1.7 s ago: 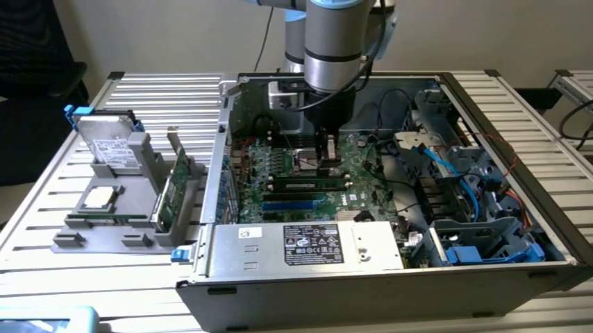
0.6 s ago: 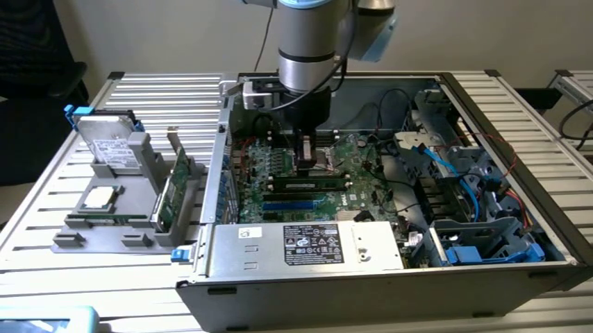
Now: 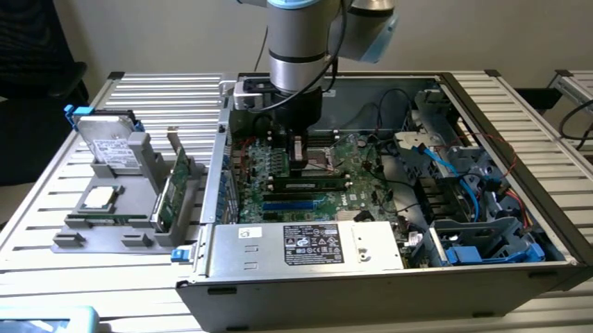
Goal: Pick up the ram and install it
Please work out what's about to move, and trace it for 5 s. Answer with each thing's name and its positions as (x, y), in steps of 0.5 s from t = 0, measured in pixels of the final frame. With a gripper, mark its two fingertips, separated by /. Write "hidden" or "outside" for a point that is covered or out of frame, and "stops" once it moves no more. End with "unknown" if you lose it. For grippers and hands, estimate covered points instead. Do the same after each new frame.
gripper: (294, 177)/(294, 177) (293, 177)/(293, 177) (291, 178)/(291, 178) (290, 179)/(290, 179) (289, 179)/(289, 179) (288, 180)/(288, 180) (287, 181)/(288, 181) (287, 182)/(287, 182) (290, 177)/(290, 177) (298, 175)/(299, 175) (307, 174)/(307, 175)

